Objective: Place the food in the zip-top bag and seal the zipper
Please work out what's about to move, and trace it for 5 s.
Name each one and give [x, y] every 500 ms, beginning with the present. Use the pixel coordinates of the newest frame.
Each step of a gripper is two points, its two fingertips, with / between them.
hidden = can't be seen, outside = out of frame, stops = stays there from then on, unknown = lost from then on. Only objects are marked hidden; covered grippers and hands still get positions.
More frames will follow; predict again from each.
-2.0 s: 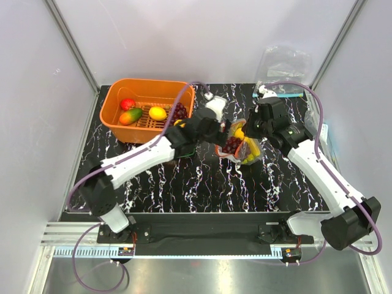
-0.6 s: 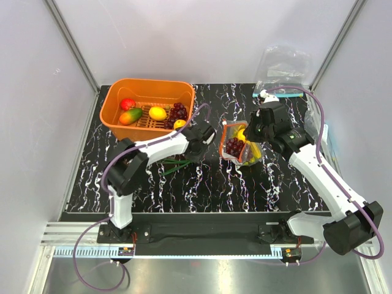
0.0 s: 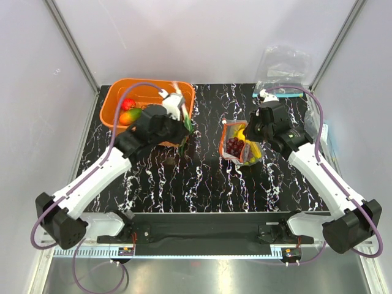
clear zip-top bag with orange zipper: [240, 144] [240, 144] [240, 144] [240, 144] [239, 143] [239, 143] [240, 143] [227, 144] [226, 153] stops
green onion: [183, 118] [160, 103] [149, 94] [155, 102] [159, 110] stops
round yellow fruit: [243, 135] [243, 135] [243, 135] [243, 135] [243, 135] [243, 134] [242, 135] [223, 140] [226, 152] stops
yellow bananas: [252, 149] [252, 149] [252, 149] [252, 149] [252, 149] [251, 148] [252, 147] [215, 156] [213, 165] stops
bunch of dark red grapes: [236, 147] [236, 147] [236, 147] [235, 147] [234, 147] [233, 146] [235, 146] [219, 154] [222, 163] stops
robot's left gripper: [188, 131]/[188, 131] [169, 108]/[169, 108] [156, 93]/[156, 92] [143, 85]/[161, 80] [185, 124]/[203, 126] [205, 139]/[219, 140] [224, 149]/[224, 149] [217, 136]/[217, 136] [216, 145]/[216, 145] stops
robot's right gripper: [245, 132]/[245, 132] [244, 132]/[244, 132] [244, 132]/[244, 132] [243, 133]/[243, 133] [241, 131]/[241, 131] [240, 130]/[240, 130] [239, 130]/[239, 130] [251, 137]/[251, 137] [250, 146]/[250, 146] stops

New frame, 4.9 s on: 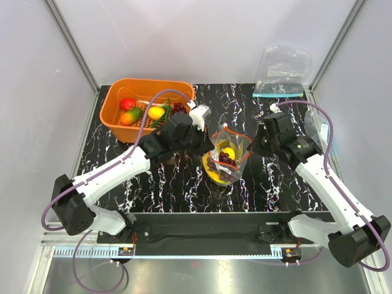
clear zip-top bag with orange zipper: [227, 156] [227, 156] [228, 144] stops
yellow lemon: [156, 113] [156, 113] [156, 113] [156, 113] [156, 113] [157, 113] [157, 113] [154, 110] [177, 113] [206, 127] [224, 143]
round yellow fruit: [228, 154] [228, 154] [233, 138] stops
yellow bananas: [214, 167] [214, 167] [225, 141] stops
bunch of dark red grapes: [223, 165] [223, 165] [226, 150] [228, 148] [227, 150] stops
robot's left gripper: [214, 147]/[214, 147] [213, 147]/[213, 147] [203, 132]/[216, 138] [163, 97]/[184, 94] [138, 108]/[156, 103] [144, 114]/[161, 109] [153, 114]/[164, 109] [141, 103]/[153, 97] [169, 112]/[182, 110] [202, 121]/[214, 125] [218, 136]/[230, 141]
robot's right gripper: [249, 148]/[249, 148] [249, 147]/[249, 147] [240, 125]/[240, 125] [245, 126]/[245, 126] [242, 135]/[242, 135] [240, 136]/[240, 136] [242, 136]/[242, 136] [245, 139]/[245, 139] [242, 142]/[242, 142] [241, 137]/[241, 137] [240, 134]/[240, 134]

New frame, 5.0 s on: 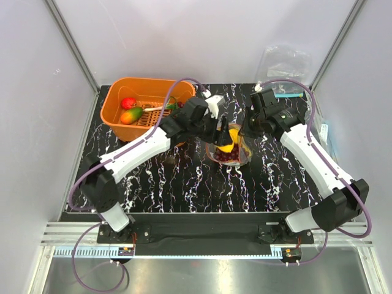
clear zip-top bag with orange zipper: [228, 145] [229, 145] [229, 144] [228, 143] [225, 152] [227, 168] [225, 165] [225, 165] [224, 165] stops
yellow lemon: [225, 144] [227, 156] [227, 155] [225, 155] [217, 160] [210, 168] [208, 168] [207, 168] [205, 166] [203, 164] [202, 162]
round yellow fruit: [233, 136] [233, 137] [233, 136] [234, 140] [237, 154] [239, 172] [239, 172] [239, 172] [238, 172] [235, 172] [233, 172]
yellow bananas: [226, 139] [226, 139] [226, 137] [228, 140] [233, 158] [238, 182] [238, 182] [238, 182] [237, 182] stops
bunch of dark red grapes: [228, 153] [229, 150] [229, 149] [228, 146] hidden [223, 178] [222, 178] [222, 178] [220, 177] [218, 176] [216, 175]
robot's left gripper: [218, 136]/[232, 141] [203, 135]/[222, 139] [204, 150]/[216, 152] [223, 131]/[223, 131] [223, 141]/[227, 141] [216, 143]/[225, 144] [214, 146]/[224, 146] [212, 139]/[222, 138] [220, 135]/[228, 134] [223, 135]/[223, 135] [221, 138]/[221, 138]
robot's right gripper: [240, 134]/[240, 134] [241, 133]/[241, 133] [241, 133]/[241, 133] [235, 137]/[235, 137] [219, 147]/[219, 147] [217, 153]/[223, 154] [230, 135]/[240, 136] [243, 123]/[251, 125] [232, 128]/[240, 129] [230, 126]/[237, 127] [226, 128]/[234, 130]

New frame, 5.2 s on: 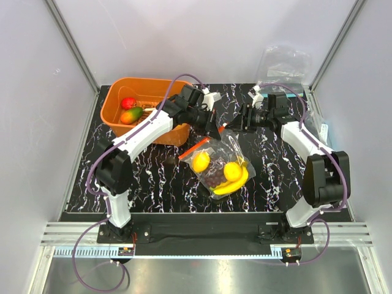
yellow bananas: [234, 182] [234, 182] [235, 182] [235, 183] [235, 183] [235, 183] [235, 183] [237, 182] [237, 180] [236, 177] [235, 174]
bunch of dark red grapes: [215, 175] [215, 174] [215, 174] [215, 173] [216, 172] [216, 171] [216, 172] [217, 173] [217, 173] [217, 168] [217, 165]
robot's left gripper: [220, 139]/[220, 139] [216, 141]/[217, 141] [198, 115]/[210, 116] [219, 116]/[229, 120] [227, 123]/[233, 127] [228, 126]/[231, 129] [227, 129]/[228, 129] [220, 139]/[220, 139] [222, 130]/[223, 130] stops
robot's right gripper: [226, 128]/[232, 129] [227, 132]/[227, 132] [229, 133]/[229, 133] [231, 134]/[231, 134] [231, 133]/[231, 133] [231, 133]/[231, 133] [231, 133]/[231, 133] [238, 128]/[238, 128] [230, 130]/[233, 131] [228, 130]/[232, 129] [226, 132]/[229, 128]

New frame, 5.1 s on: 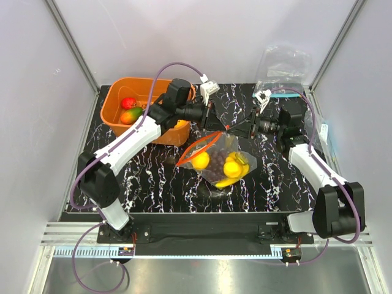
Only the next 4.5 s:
clear zip-top bag with orange zipper: [219, 159] [219, 155] [221, 152] [224, 146] [231, 137] [230, 135] [220, 133] [224, 132] [209, 142] [206, 143]
yellow lemon: [200, 160] [200, 151] [202, 149] [206, 148] [215, 145] [215, 144] [210, 143] [215, 144] [196, 155] [191, 156]
round yellow fruit: [232, 169] [229, 167] [230, 165] [238, 158] [244, 146] [242, 144] [231, 134] [235, 136] [220, 138] [216, 139]
yellow bananas: [235, 173] [232, 171] [234, 168] [239, 160] [242, 147] [240, 146] [232, 140] [233, 141] [227, 142] [225, 143]
bunch of dark red grapes: [217, 164] [215, 158] [217, 155] [222, 153] [229, 146] [227, 146] [223, 146] [226, 147] [212, 151] [208, 152]
robot's left gripper: [225, 128]/[226, 128] [226, 126]/[226, 126] [225, 125]/[225, 126] [222, 126]/[222, 127] [210, 137]/[211, 137] [199, 141]/[200, 141] [198, 142]/[199, 142] [207, 141]/[207, 141] [176, 128]/[195, 137] [153, 140]/[174, 142]
robot's right gripper: [227, 131]/[229, 128] [223, 132]/[223, 132] [226, 130]/[226, 130] [239, 121]/[239, 121] [248, 107]/[248, 107] [244, 105]/[244, 105] [249, 90]/[264, 96] [249, 97]/[263, 109] [249, 115]/[265, 125] [258, 132]/[277, 137]

